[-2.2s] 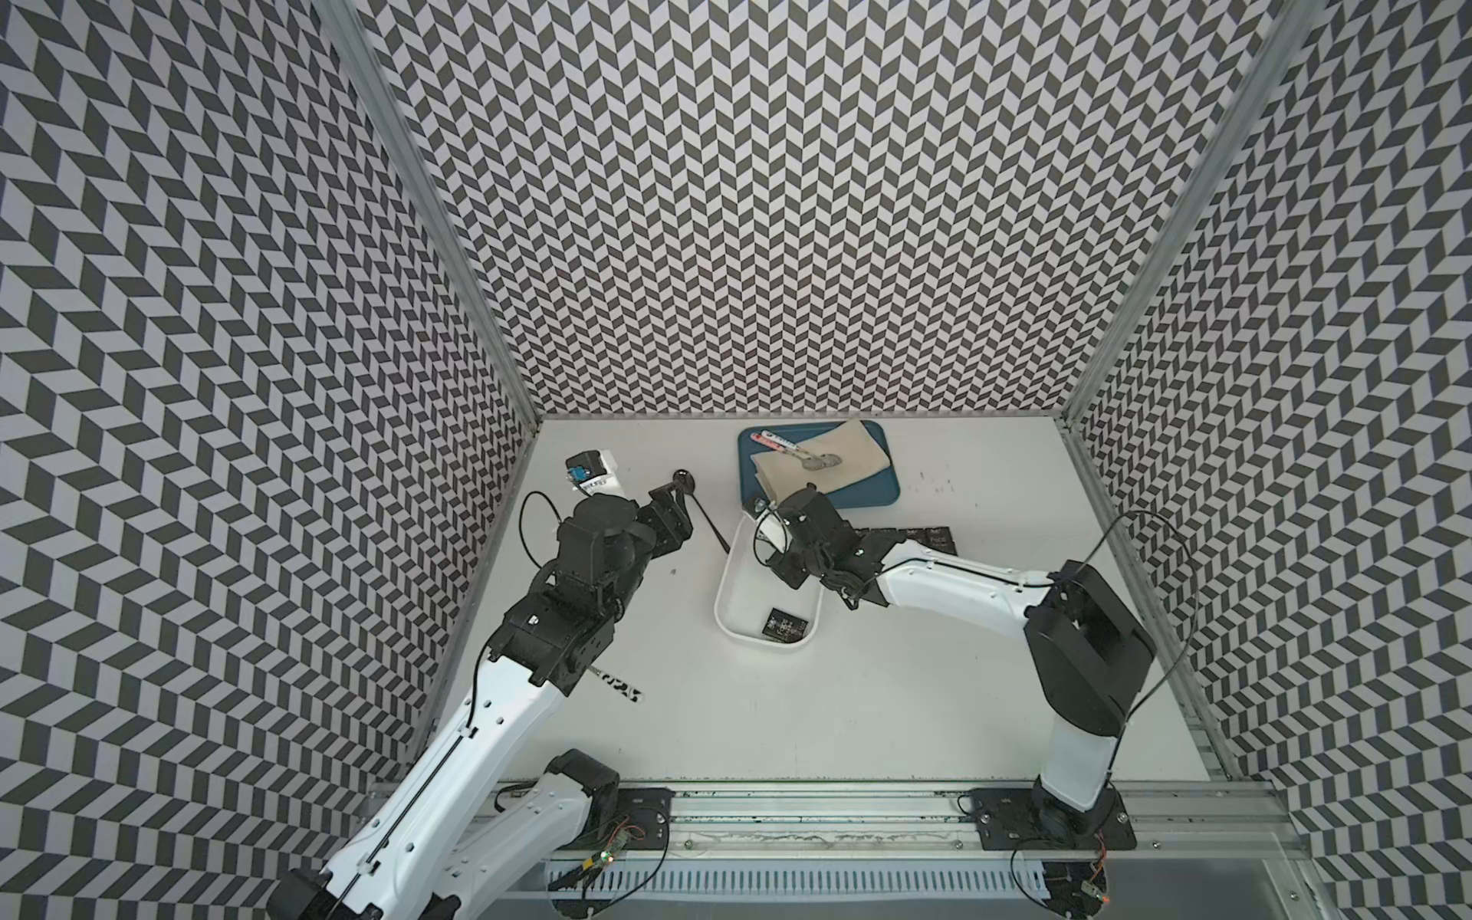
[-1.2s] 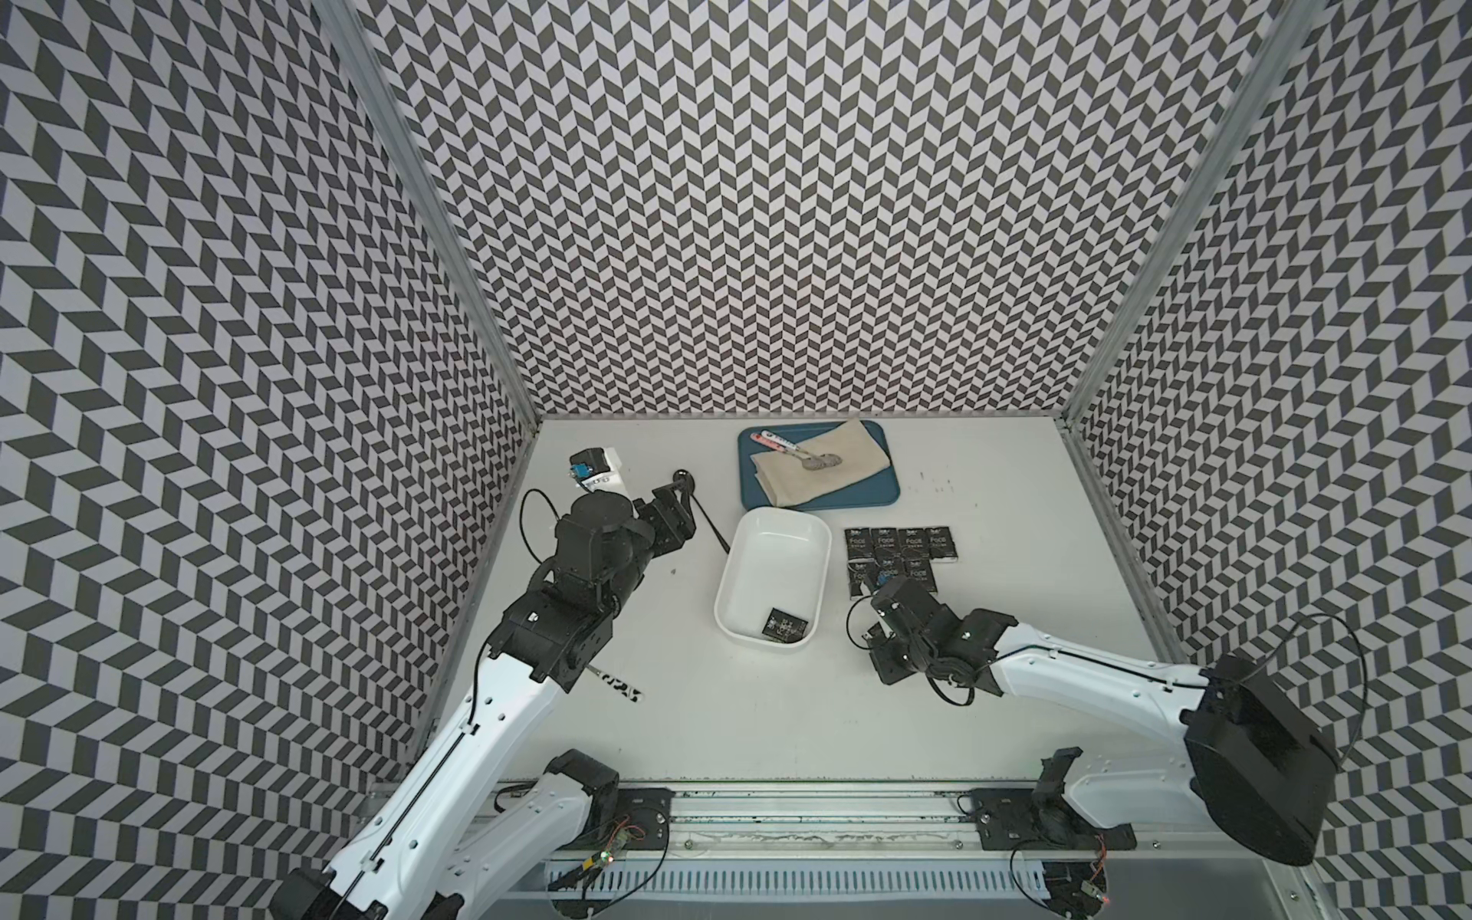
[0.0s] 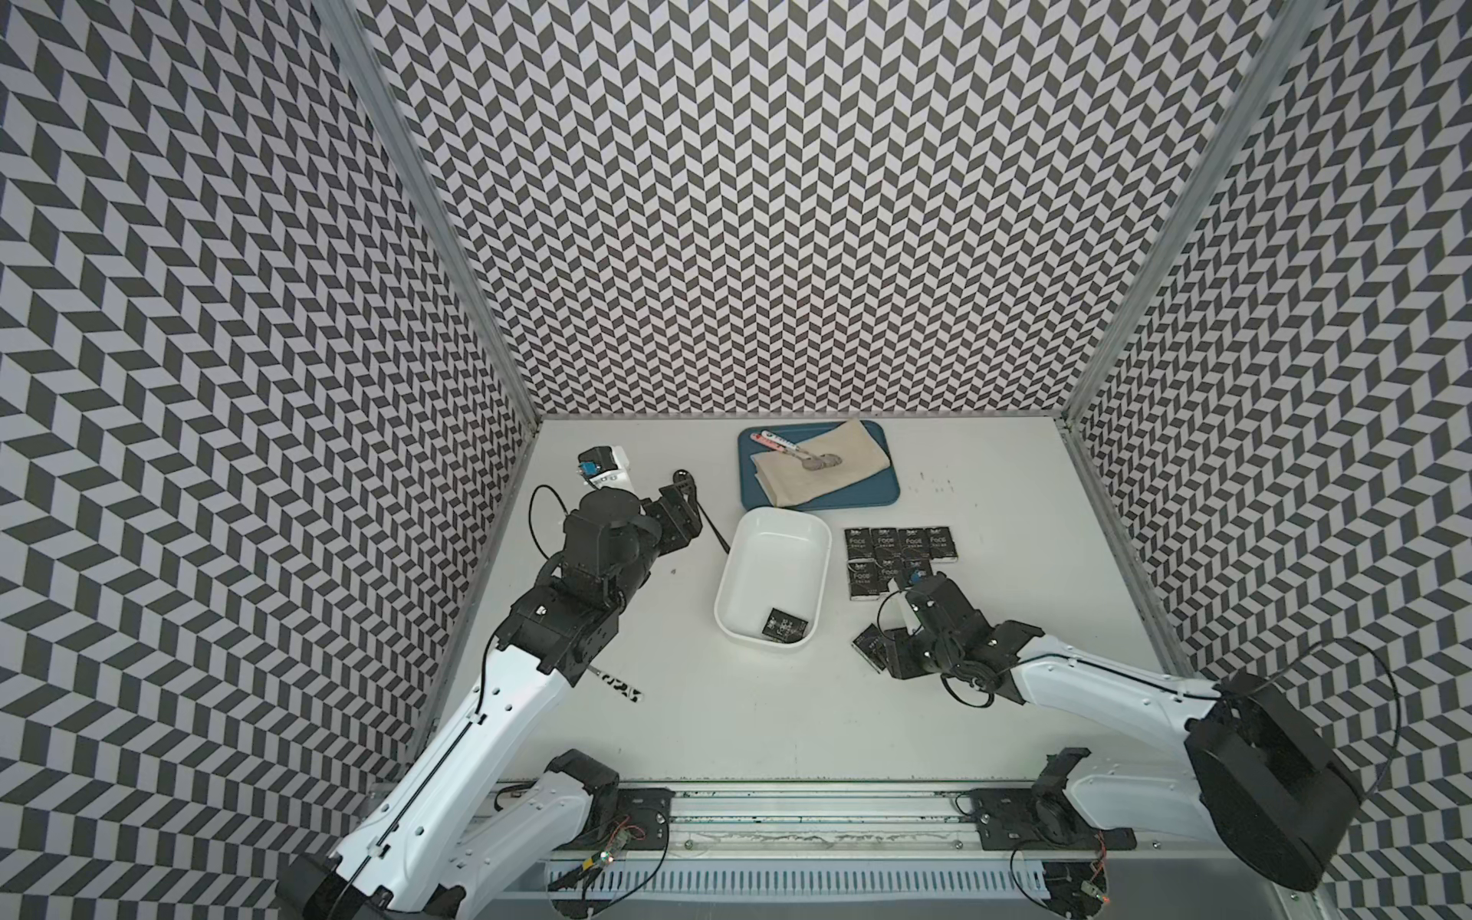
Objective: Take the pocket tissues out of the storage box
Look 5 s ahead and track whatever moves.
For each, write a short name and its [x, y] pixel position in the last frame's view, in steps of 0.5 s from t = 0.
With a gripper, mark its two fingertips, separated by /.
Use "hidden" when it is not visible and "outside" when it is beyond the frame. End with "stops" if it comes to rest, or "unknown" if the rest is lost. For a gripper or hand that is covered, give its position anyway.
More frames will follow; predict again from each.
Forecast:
black pocket tissue pack: [874, 649] [874, 649] [874, 649] [874, 649] [874, 649] [873, 646] [885, 638] [907, 627] [930, 616] [944, 607] [953, 600]
robot's right gripper: [877, 651]/[899, 646] [873, 653]/[895, 649] [875, 651]/[898, 648] [873, 659]/[893, 655] [875, 651]/[896, 648] [873, 648]/[889, 645] [887, 633]/[893, 633] [933, 620]/[940, 622] [945, 615]/[953, 618] [961, 614]/[969, 618] [967, 606]/[978, 612]

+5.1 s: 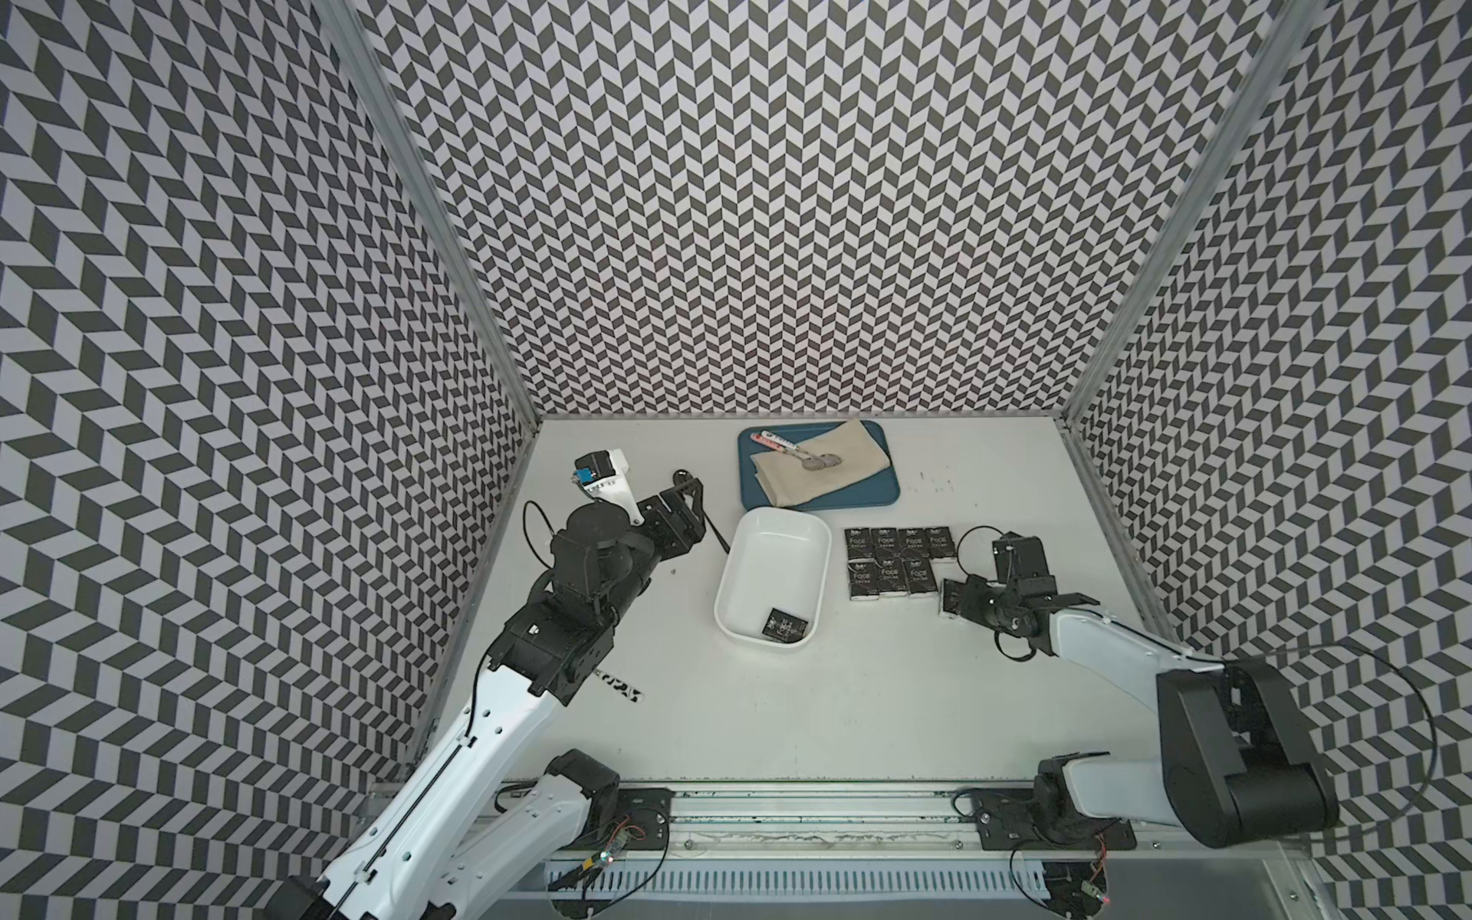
white storage box: [773, 577] [773, 577] [773, 577] [773, 577] [773, 577] [773, 577] [770, 582] [757, 603] [743, 624] stops
robot's right gripper: [963, 598]/[975, 603] [953, 581]/[966, 585] [951, 573]/[965, 577] [931, 529]/[948, 532] [779, 566]/[796, 558] [813, 554]/[835, 548] [815, 574]/[825, 571] [790, 590]/[796, 586] [751, 573]/[761, 560] [777, 569]/[792, 549] [827, 617]/[849, 611]

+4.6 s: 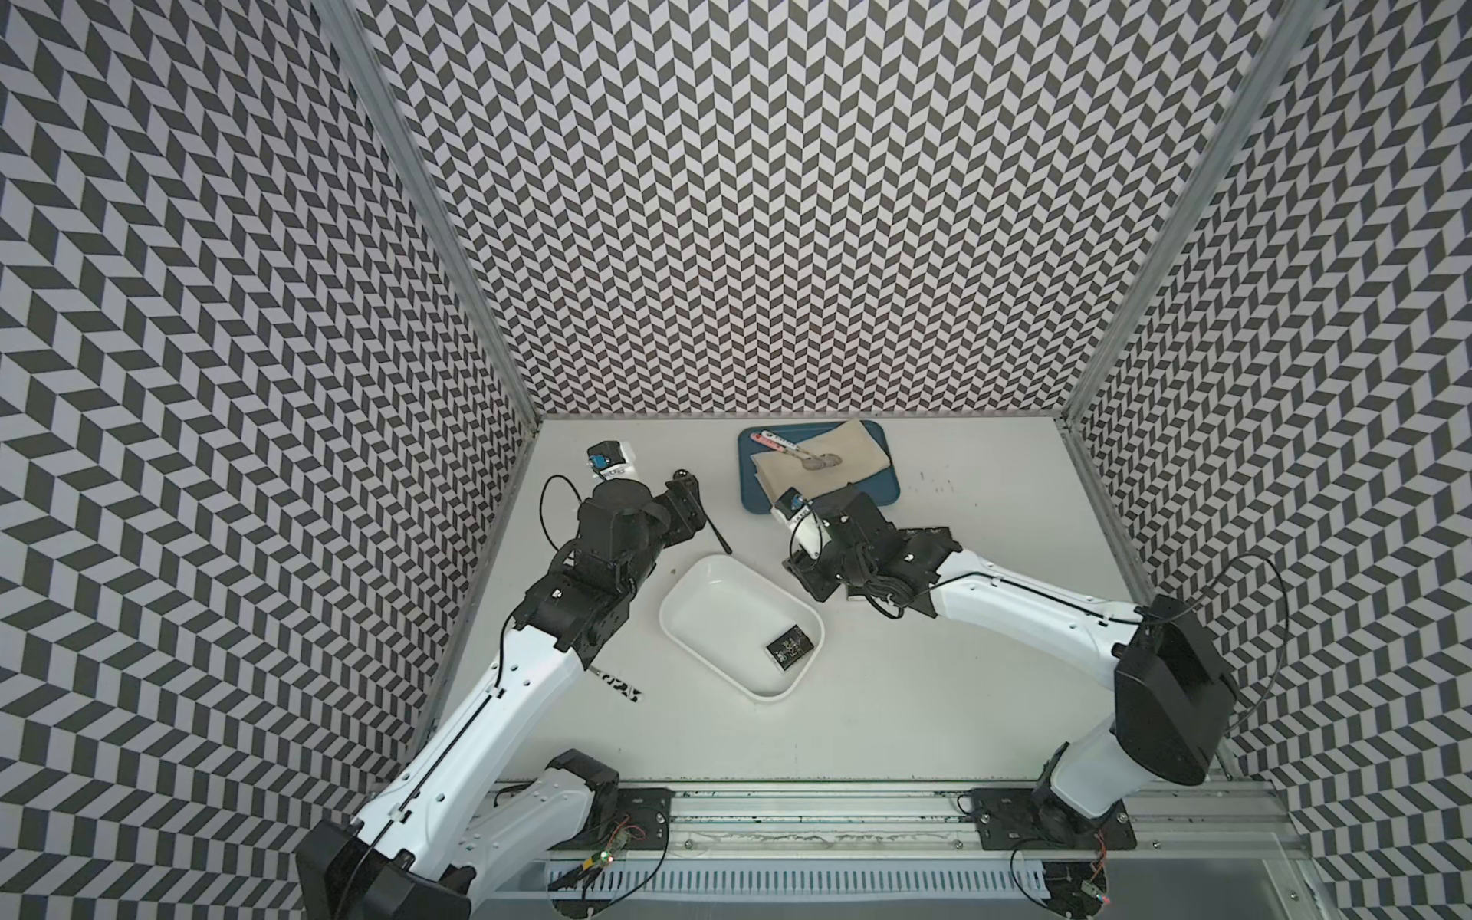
white storage box: [741, 628] [741, 628] [741, 628] [741, 628] [742, 628] [758, 621] [751, 609] [743, 598] stops
black pocket tissue pack: [789, 646] [789, 646] [789, 646] [789, 646] [788, 625] [797, 603] [787, 588] [778, 573] [773, 563] hidden hidden
robot's right gripper: [787, 563]/[804, 546] [829, 625]/[851, 620] [813, 647]/[832, 645] [810, 649]/[821, 648] [803, 610]/[811, 609] [814, 569]/[823, 568] [784, 543]/[795, 540] [782, 527]/[803, 520] [752, 568]/[773, 559] [753, 582]/[769, 576] [766, 582]/[767, 581]

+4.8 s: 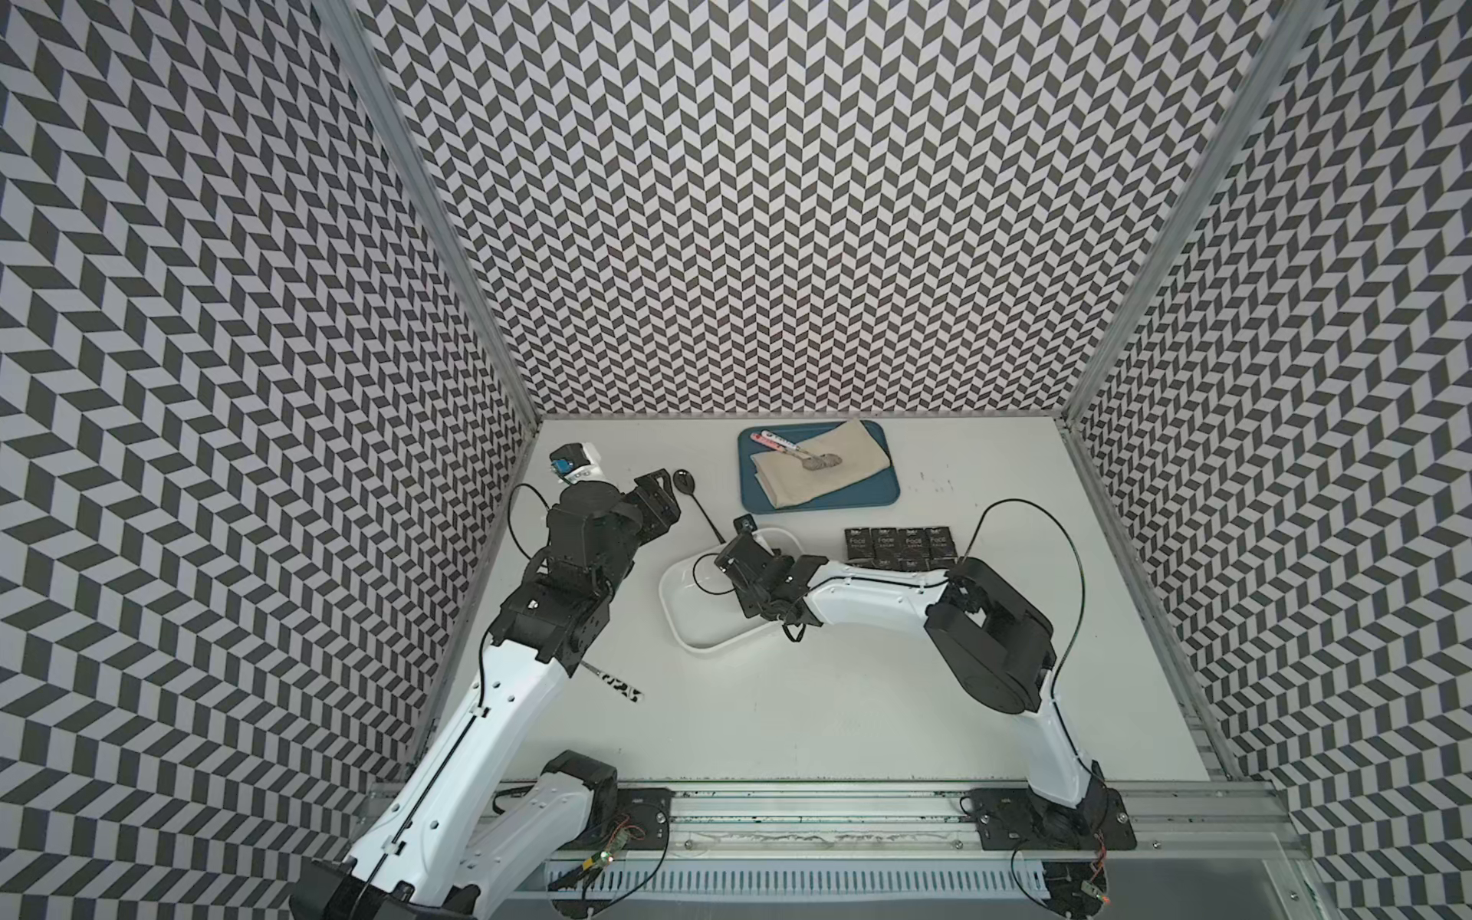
black pocket tissue pack: hidden hidden [876, 646] [868, 646] [868, 637] [869, 626] stops
robot's left gripper: [626, 495]/[666, 473] [629, 496]/[669, 474] [638, 493]/[678, 472] [643, 492]/[682, 472] [661, 494]/[700, 476] stops
robot's right gripper: [760, 577]/[762, 576] [764, 550]/[766, 549] [862, 604]/[863, 603] [851, 637]/[869, 633] [873, 615]/[895, 614] [867, 635]/[888, 634] [866, 626]/[881, 626] [866, 622]/[881, 623] [868, 621]/[886, 622] [865, 591]/[886, 592] [857, 544]/[909, 543]

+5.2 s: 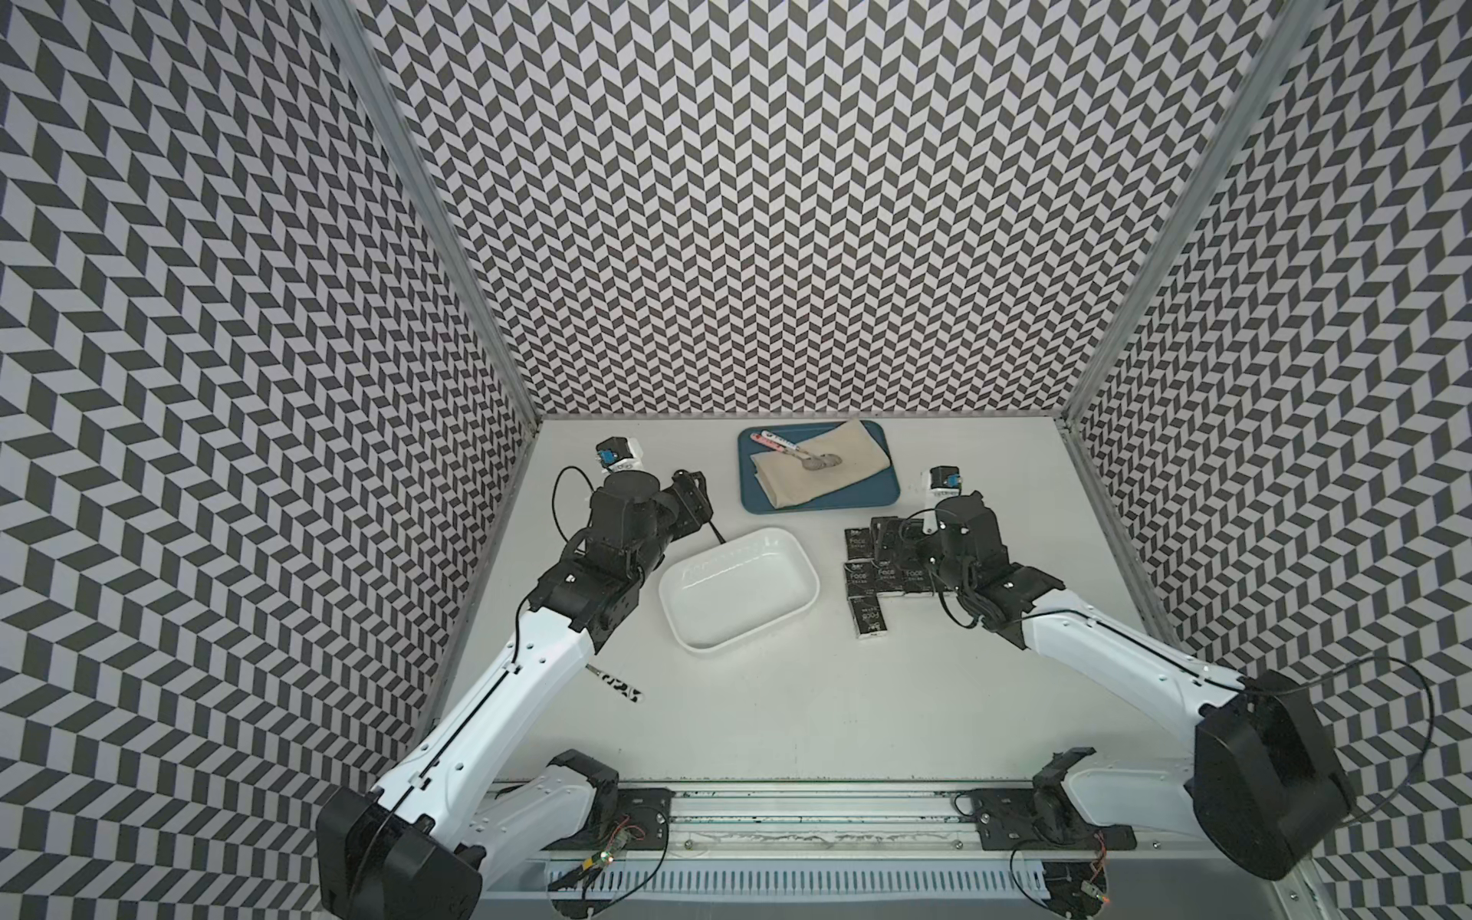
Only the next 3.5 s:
robot's left gripper: [663, 495]/[703, 476] [669, 499]/[709, 481] [673, 498]/[714, 481] [640, 493]/[684, 471] [555, 534]/[615, 514] [576, 537]/[635, 526] [587, 534]/[645, 529] [589, 531]/[647, 527]
robot's right gripper: [875, 521]/[928, 522] [979, 504]/[1037, 518] [986, 527]/[1045, 537] stops

